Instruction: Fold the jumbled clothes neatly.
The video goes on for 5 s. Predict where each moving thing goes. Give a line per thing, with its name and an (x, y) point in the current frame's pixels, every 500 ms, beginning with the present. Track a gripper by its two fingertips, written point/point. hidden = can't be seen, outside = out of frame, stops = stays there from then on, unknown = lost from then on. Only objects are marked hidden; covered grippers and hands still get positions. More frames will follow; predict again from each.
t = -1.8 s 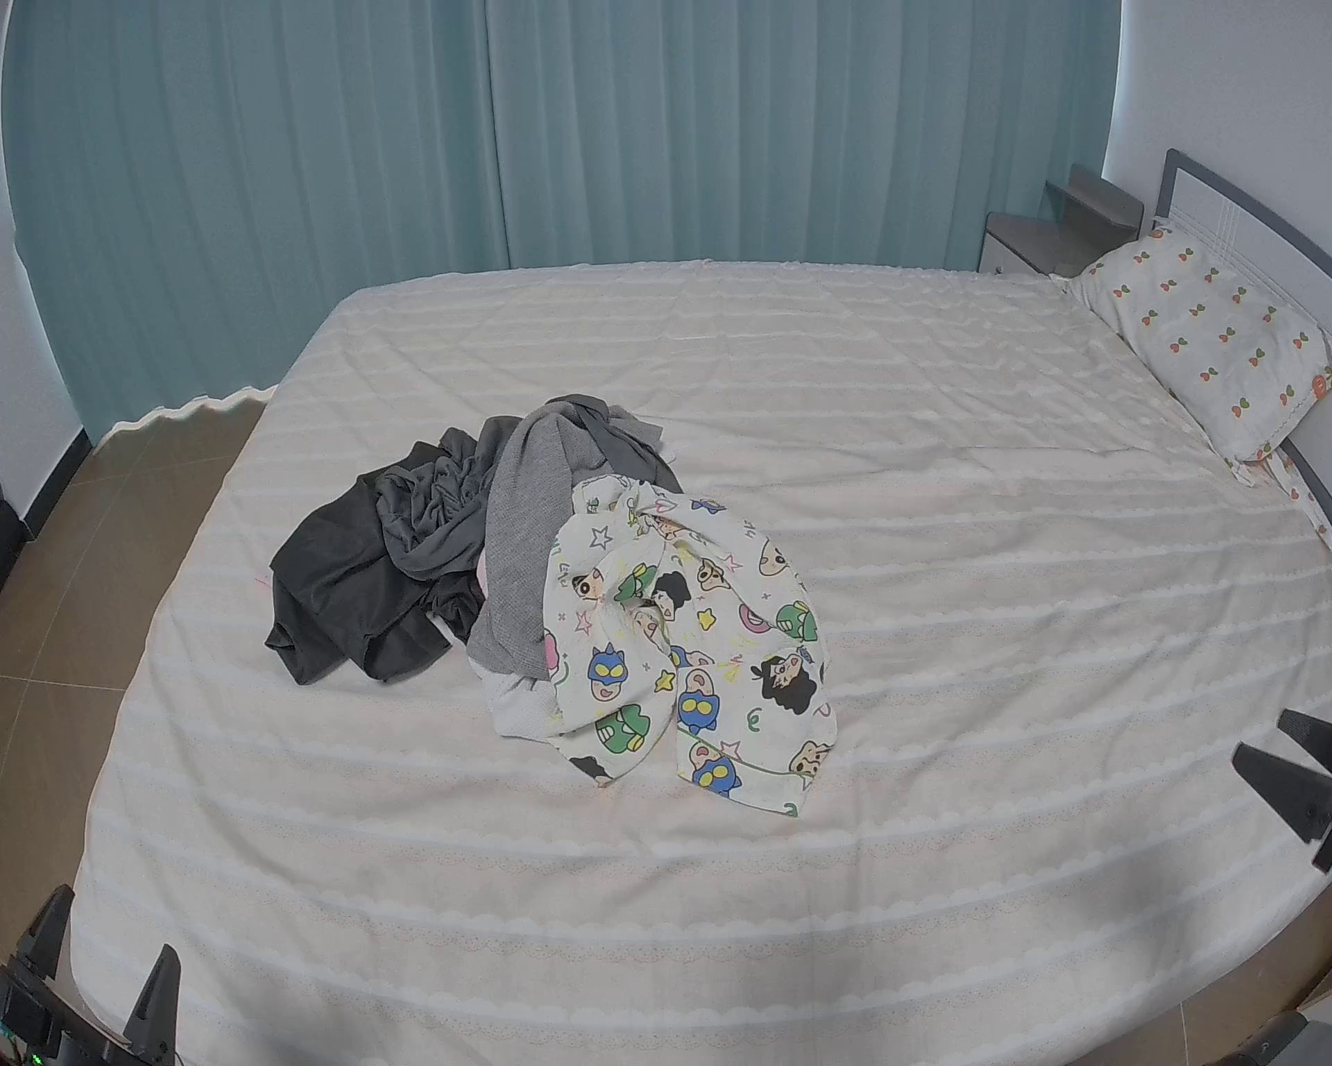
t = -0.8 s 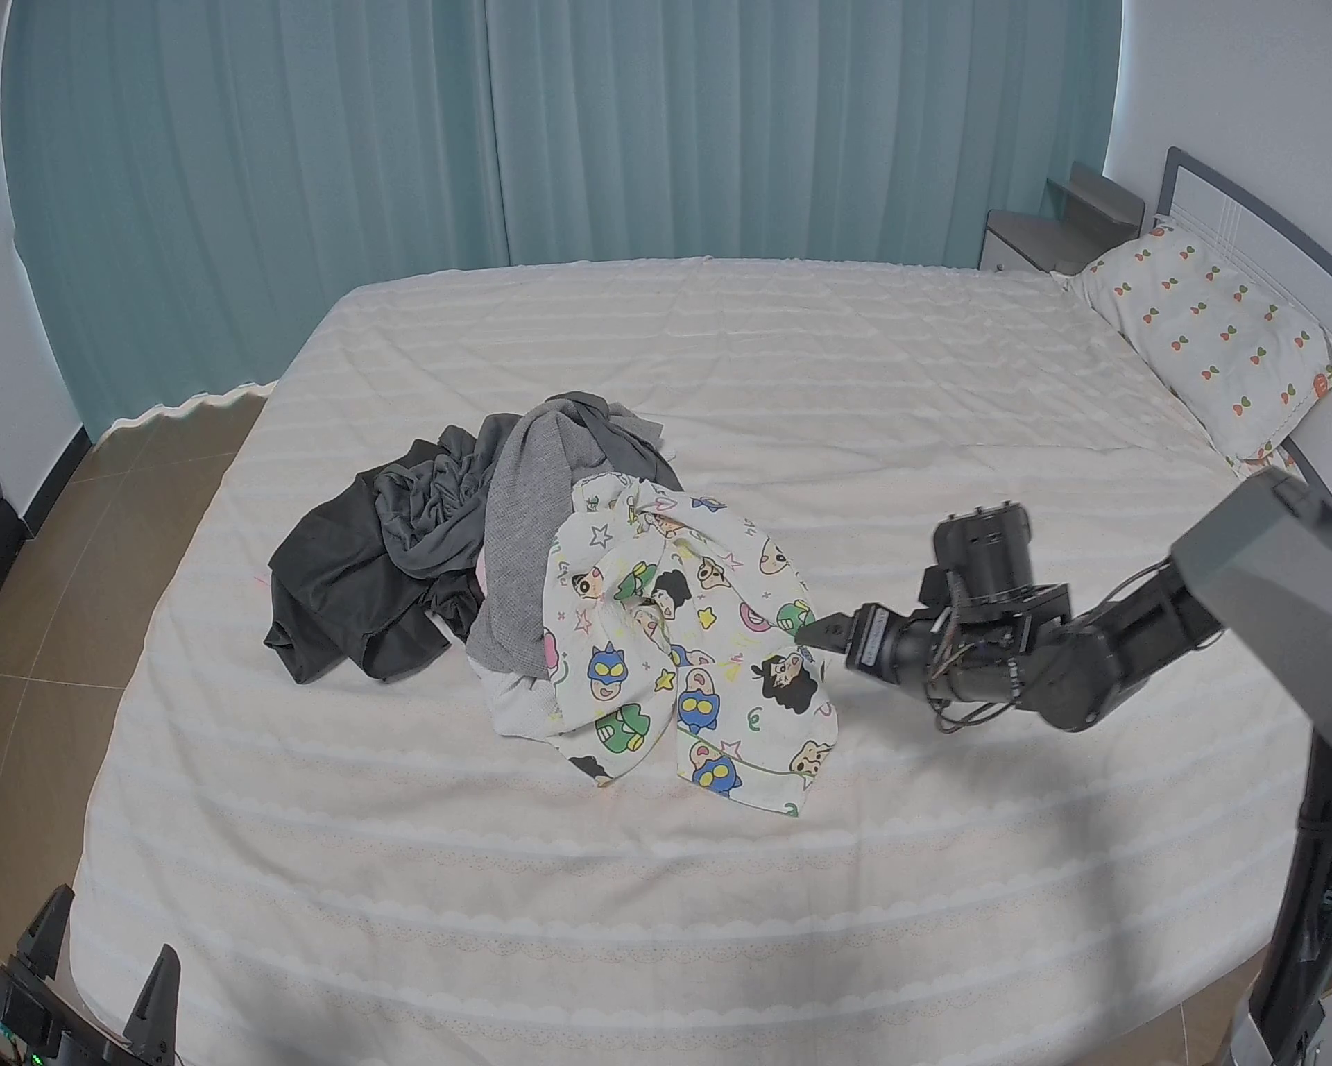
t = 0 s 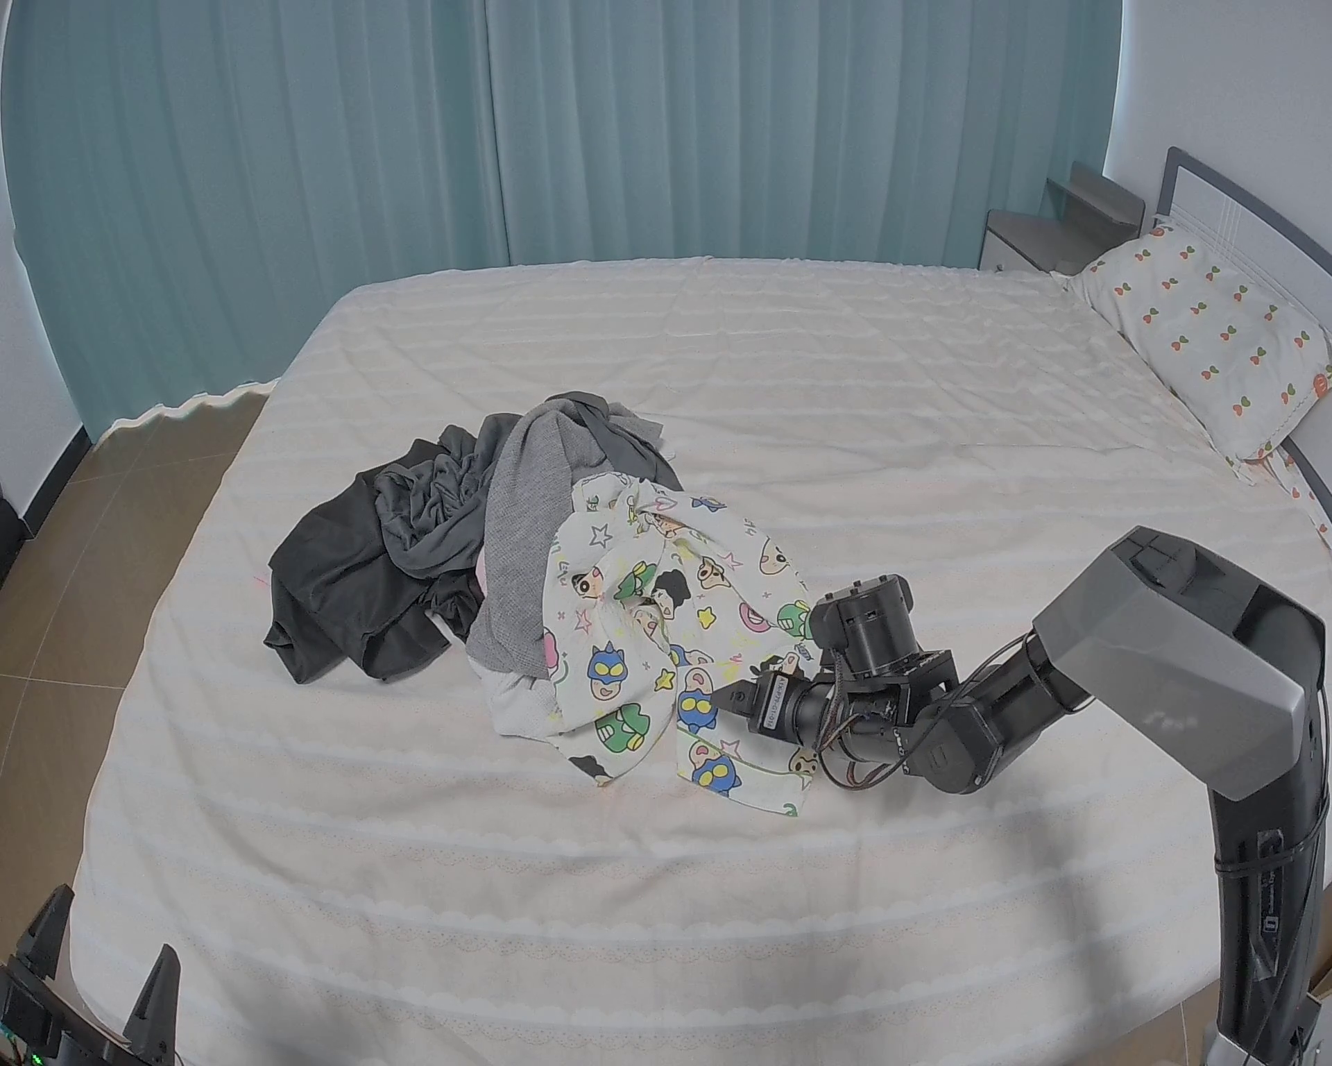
white cartoon-print pajama shirt: (685, 641) (685, 641) (685, 635) (704, 629) (757, 596) (793, 529) (795, 479) (792, 450) stops
robot's left gripper: (72, 890)/(167, 947) (72, 890)/(167, 947) (72, 890)/(167, 947) (70, 889)/(170, 949) outside/(58, 851) (219, 712)/(302, 807) (527, 811)/(628, 885) (536, 876)/(647, 933) (559, 819)/(672, 867) (558, 780)/(647, 842) (556, 758)/(626, 834)
robot's right gripper: (719, 696)/(803, 724) (749, 714)/(783, 725) (768, 686)/(772, 688) (810, 596)/(813, 598) (858, 419)/(860, 423) (860, 251)/(861, 258) (839, 117)/(839, 127) (839, 61)/(839, 73) stops

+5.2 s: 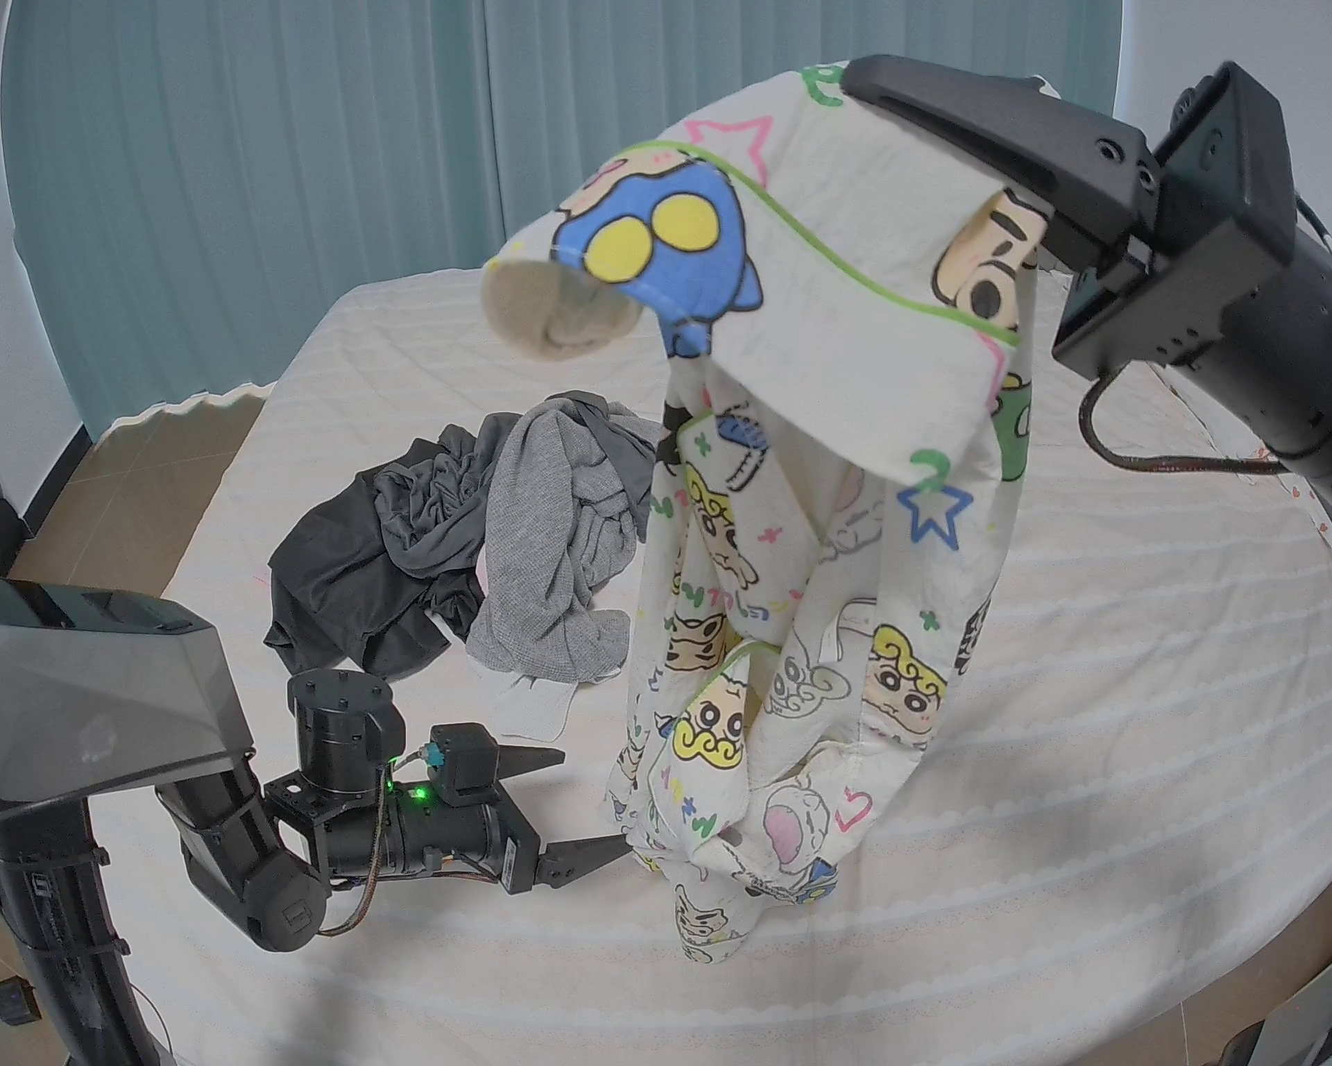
white cartoon-print pajama shirt: (799, 446) (802, 450) (809, 472) (833, 527) (836, 568) (793, 476) (750, 382) (755, 416) (761, 450) (764, 466) (764, 453)
robot's left gripper: (563, 757)/(634, 832) (624, 777)/(695, 852) (674, 831)/(679, 836) (586, 739)/(590, 741) (403, 474)/(409, 474) (256, 126)/(261, 122) (192, 192)/(197, 187) (203, 254)/(208, 250) (198, 273)/(203, 270) stops
robot's right gripper: (846, 58)/(846, 70) (842, 70)/(841, 82) (854, 101)/(854, 112) (970, 225)/(970, 232) (1144, 323)/(1144, 328) (1233, 177)/(1232, 182) (1288, 193)/(1286, 198) (1322, 211)/(1319, 215) stops

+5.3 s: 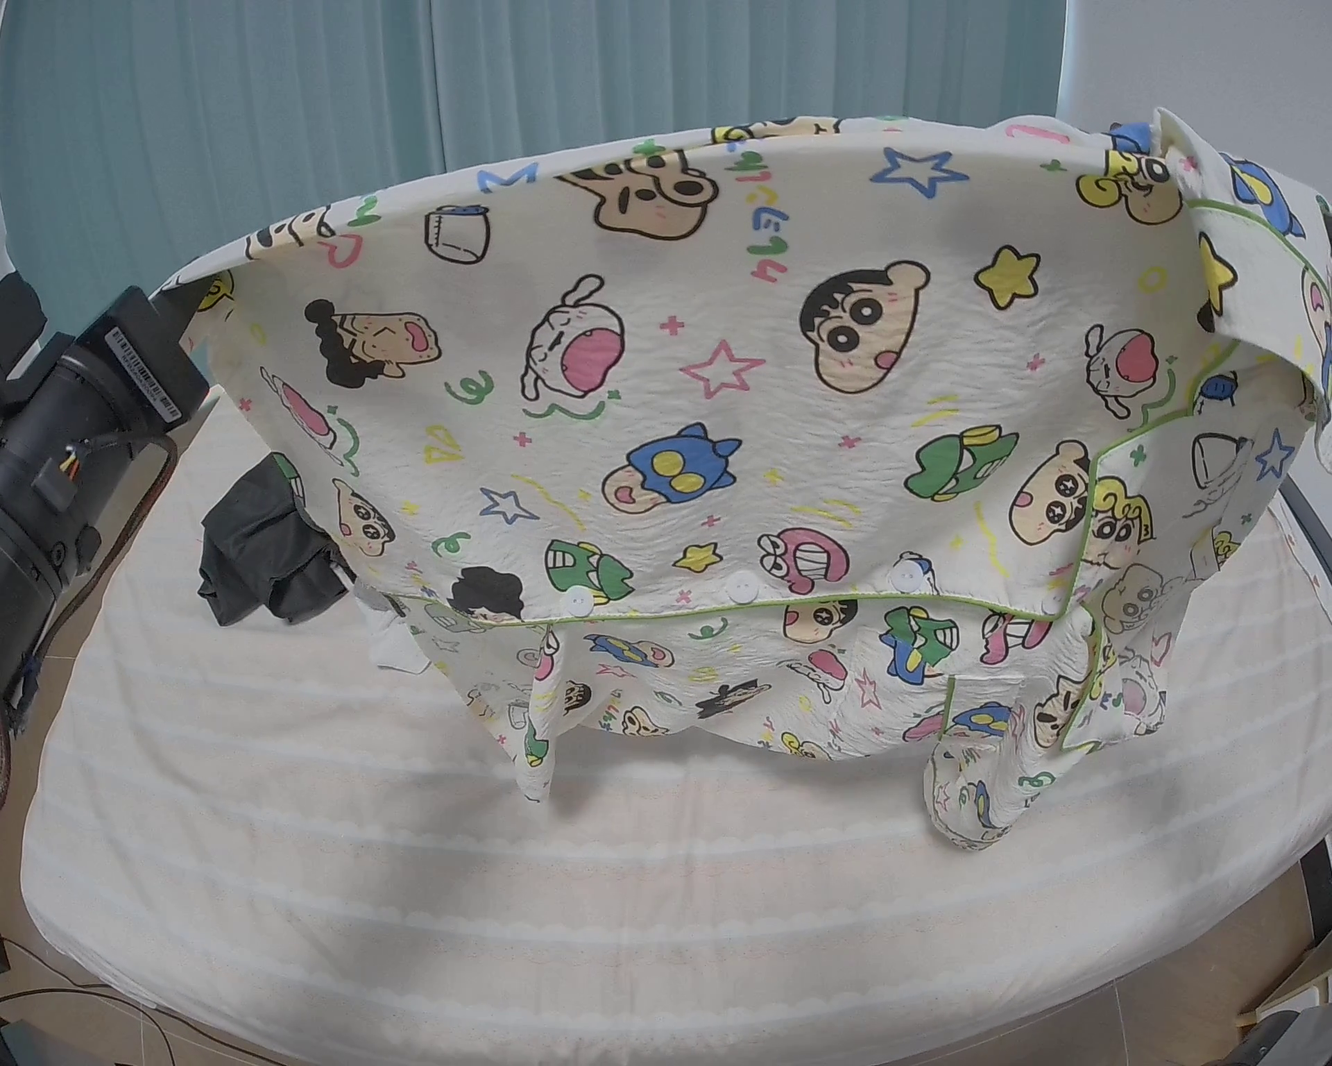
white cartoon-print pajama shirt: (764, 446) (764, 469) (760, 450) (762, 448) (764, 447) (769, 437) (764, 481) (759, 619) (764, 706) (767, 742) (769, 772)
robot's left gripper: (199, 276)/(204, 273) (199, 276)/(204, 273) (198, 276)/(203, 272) (198, 278)/(203, 274) (195, 298)/(200, 295) (178, 309)/(183, 305) (138, 326)/(143, 322) (181, 496)/(186, 495) (287, 563)/(293, 562) (358, 525)/(363, 524) (415, 537)/(420, 536)
robot's right gripper: (1321, 216)/(1319, 220) (1307, 214)/(1306, 218) (1295, 212)/(1293, 217) (1294, 212)/(1293, 216) (1298, 212)/(1297, 216) (1319, 210)/(1317, 214) outside (1289, 411)/(1287, 414) (1219, 475)/(1219, 478) (1185, 473)/(1185, 475) (1144, 476)/(1145, 478)

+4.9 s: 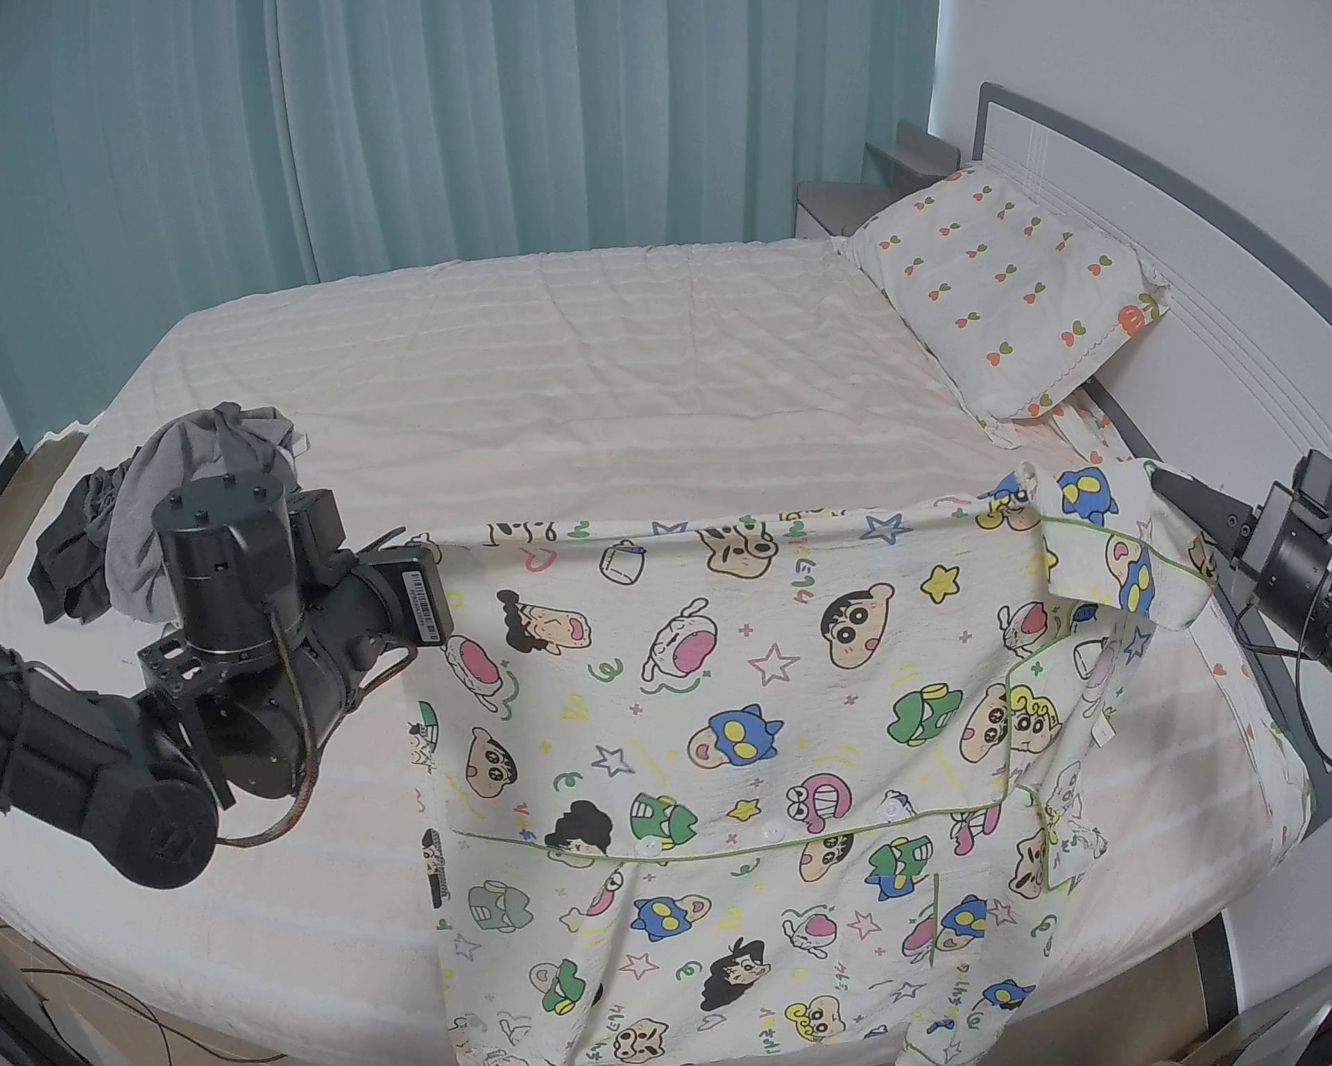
white cartoon-print pajama shirt: (770, 770) (765, 777) (760, 784) (756, 791) (758, 798) (760, 805) (762, 812) (762, 812) (762, 812) (735, 812) (668, 812)
robot's left gripper: (404, 541)/(410, 541) (442, 545)/(447, 544) (477, 577)/(481, 576) (492, 580)/(501, 578) (447, 568)/(531, 542) (410, 532)/(494, 494) (386, 543)/(466, 485) (383, 627)/(443, 541) (389, 658)/(437, 562) (420, 684)/(474, 594) (416, 685)/(473, 597)
robot's right gripper: (1152, 477)/(1153, 479) (1111, 488)/(1112, 490) (1049, 503)/(1050, 504) (990, 530)/(998, 536) (986, 474)/(1010, 525) (1003, 514)/(1028, 579) (1013, 558)/(1053, 603) (1023, 541)/(1053, 606) (975, 525)/(1004, 600) (981, 550)/(1012, 619) (974, 558)/(1006, 626)

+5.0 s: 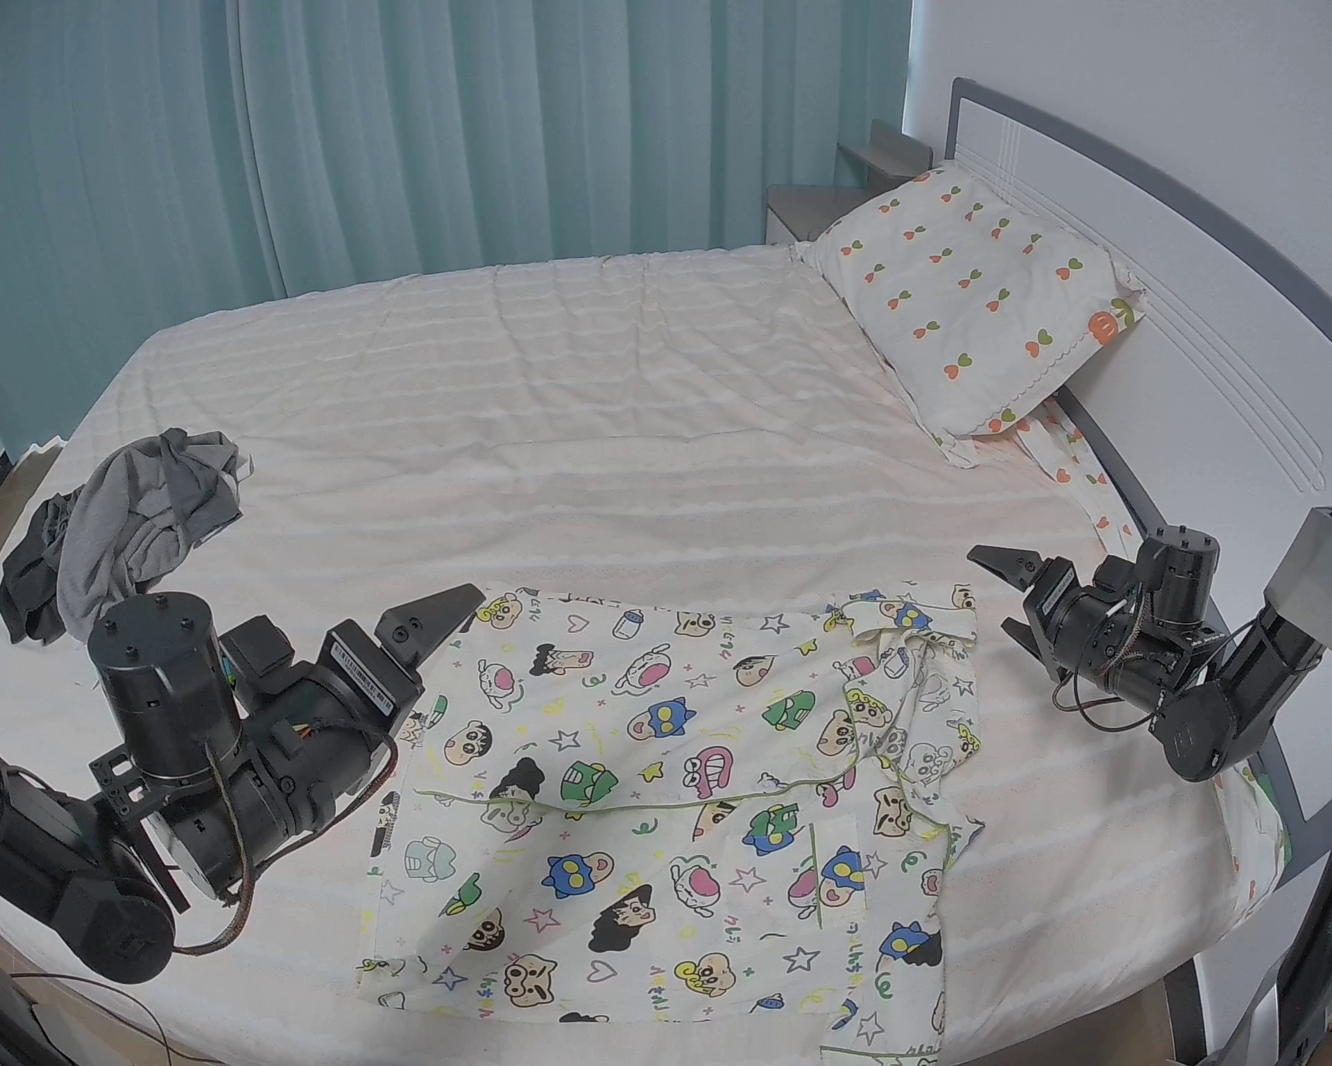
white cartoon-print pajama shirt: (668, 812) (666, 820) (666, 827) (666, 837) (676, 815) (685, 794) (689, 785) (689, 785) (689, 785) (691, 785) (701, 785)
robot's left gripper: (416, 685)/(473, 597) (416, 691)/(477, 607) (418, 694)/(480, 611) (424, 701)/(488, 620) (426, 705)/(489, 624) (428, 713)/(493, 634) stops
robot's right gripper: (974, 558)/(1006, 626) (934, 577)/(970, 639) (910, 618)/(951, 678) (902, 628)/(944, 685) (897, 567)/(936, 625) (912, 485)/(957, 534) (924, 600)/(968, 641) (980, 639)/(1015, 670) (956, 647)/(988, 675) (982, 668)/(983, 670) (1024, 690)/(1025, 692)

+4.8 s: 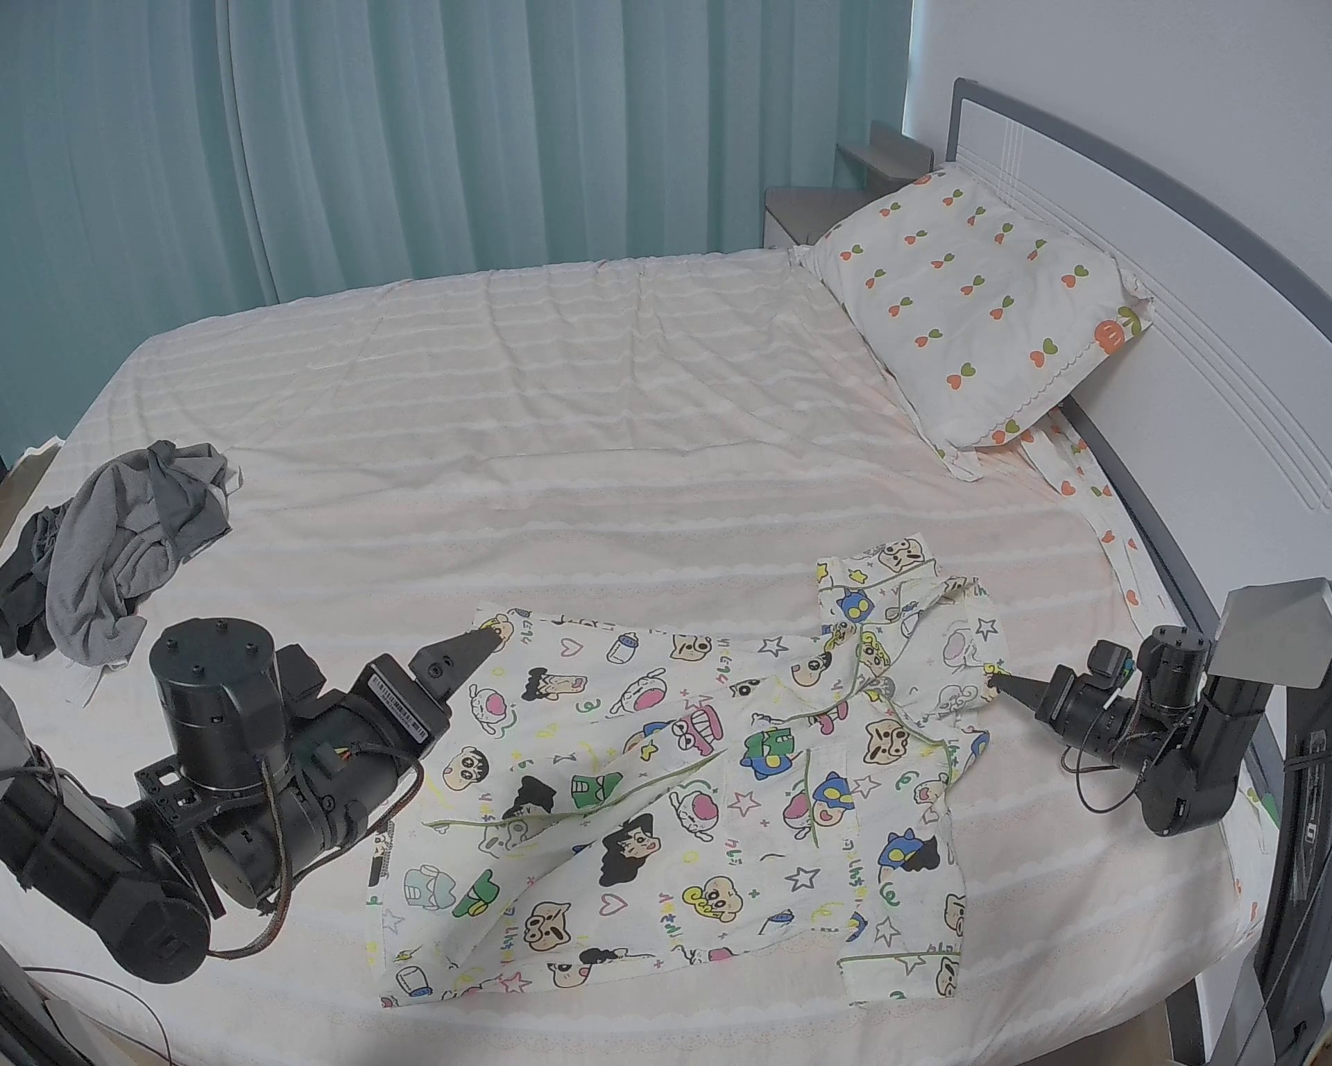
white cartoon-print pajama shirt: (693, 785) (712, 785) (720, 785) (726, 785) (727, 763) (728, 741) stops
robot's left gripper: (424, 718)/(491, 639) (425, 720)/(493, 642) (425, 720)/(492, 642) (422, 732)/(490, 655) (425, 804)/(498, 739) (458, 871)/(526, 805) (464, 887)/(533, 824) (474, 881)/(540, 814) (484, 860)/(486, 859) (439, 775)/(441, 773) (415, 749)/(417, 747)
robot's right gripper: (1000, 682)/(1001, 683) (1044, 699)/(1046, 701) (1063, 739)/(1065, 740) (1068, 732)/(1086, 753) (1047, 781)/(1083, 811) (1033, 798)/(1068, 825) stops

